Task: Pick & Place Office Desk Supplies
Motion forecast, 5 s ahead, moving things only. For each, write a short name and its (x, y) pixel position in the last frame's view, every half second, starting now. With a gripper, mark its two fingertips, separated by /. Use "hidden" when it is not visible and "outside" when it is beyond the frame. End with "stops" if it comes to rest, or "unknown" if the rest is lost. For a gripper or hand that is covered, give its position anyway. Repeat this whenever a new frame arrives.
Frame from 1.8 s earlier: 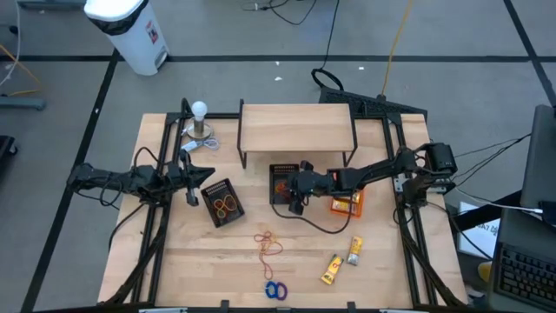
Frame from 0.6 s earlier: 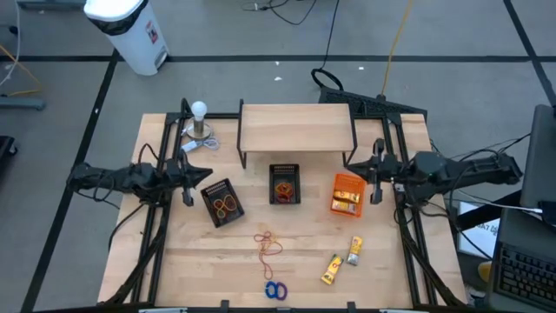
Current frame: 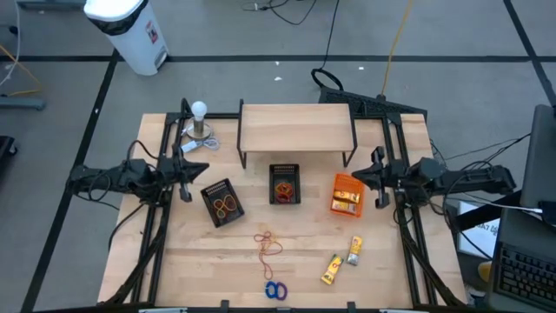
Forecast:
robot's left gripper: (209, 164)/(209, 165) (209, 163)/(209, 164) (209, 161)/(209, 162) (212, 169)/(212, 169) (216, 179)/(216, 179) stops
robot's right gripper: (354, 171)/(354, 171) (353, 176)/(353, 176) (351, 173)/(351, 173) (348, 174)/(348, 174) (348, 172)/(348, 172) (347, 174)/(347, 174) (347, 174)/(347, 174) (349, 170)/(349, 170) (339, 181)/(339, 181) (325, 223)/(323, 215) (332, 260)/(323, 244)

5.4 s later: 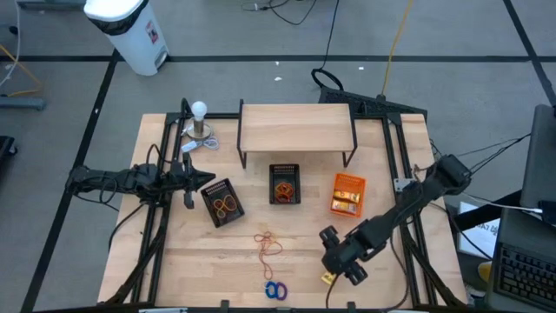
yellow snack packet: (332, 270) (332, 270) (332, 270) (327, 252) (322, 235) (331, 210) (363, 172) (360, 177) (354, 175) (349, 173) (345, 174)
robot's right gripper: (335, 270)/(326, 256) (338, 274)/(328, 260) (337, 270)/(328, 259) (329, 270)/(324, 263) (315, 263)/(311, 255) (337, 202)/(334, 194) (361, 178)/(360, 170) (357, 182)/(356, 175) (355, 185)/(353, 177) (356, 166)/(358, 158) (351, 181)/(354, 175)

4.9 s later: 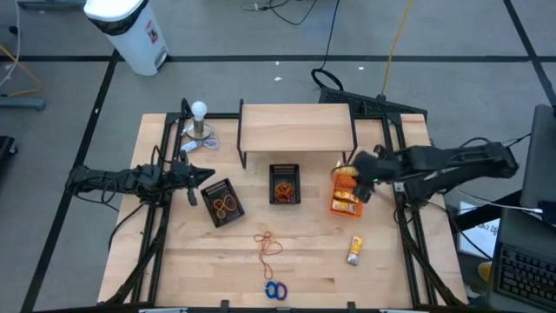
yellow snack packet: (345, 171) (344, 186) (344, 193) (346, 195) stops
robot's left gripper: (215, 170)/(215, 172) (215, 171)/(215, 172) (214, 170)/(215, 171) (214, 170)/(215, 171) (214, 170)/(215, 171) (214, 170)/(215, 171) (214, 170)/(215, 171) (214, 170)/(215, 171) (213, 167)/(214, 168) (229, 170)/(229, 170) (260, 215)/(260, 217)
robot's right gripper: (352, 177)/(355, 170) (354, 193)/(357, 187) (352, 199)/(355, 193) (350, 201)/(356, 192) (341, 185)/(344, 172) (360, 162)/(360, 162) (360, 164)/(360, 164) (360, 166)/(360, 166) (354, 169)/(354, 169) (352, 171)/(352, 171) (352, 166)/(352, 166)

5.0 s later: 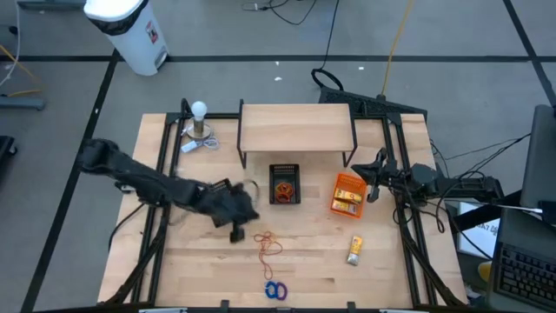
yellow rubber band: (267, 246) hidden hidden hidden hidden (260, 243) (235, 215) (224, 201) (215, 200) (215, 199) (208, 191)
robot's left gripper: (260, 215)/(260, 217) (266, 239)/(266, 248) (263, 237)/(264, 245) (263, 239)/(264, 247) (265, 243)/(266, 244) (266, 234)/(266, 234) (243, 203)/(243, 203) (219, 189)/(219, 189) (209, 187)/(209, 187) (208, 187)/(208, 187) (203, 173)/(203, 173)

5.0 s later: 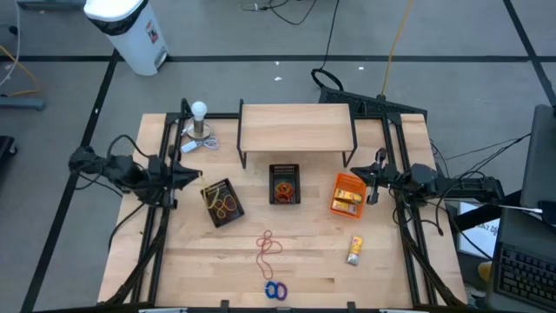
yellow rubber band: (208, 191) (220, 194) (226, 203) (230, 207) (232, 208) hidden hidden hidden hidden (226, 207) (226, 207)
robot's left gripper: (203, 173)/(203, 173) (222, 179)/(222, 179) (226, 191)/(226, 191) (225, 197)/(225, 197) (223, 199)/(223, 199) (226, 205)/(226, 205) (227, 207)/(227, 209) (227, 205)/(229, 217) (228, 192)/(227, 202) (209, 178)/(209, 178) (213, 181)/(213, 181)

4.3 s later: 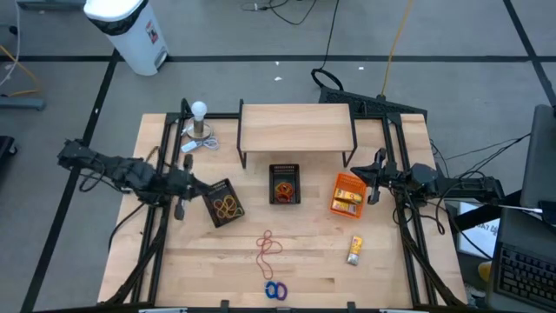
robot's right gripper: (351, 169)/(351, 169) (351, 169)/(351, 169) (351, 170)/(351, 170) (341, 184)/(341, 184) (311, 225)/(310, 221) (289, 261)/(287, 252) (277, 288)/(274, 280) (278, 288)/(275, 280) (281, 275)/(280, 267) (288, 248)/(288, 240) (317, 231)/(317, 231)

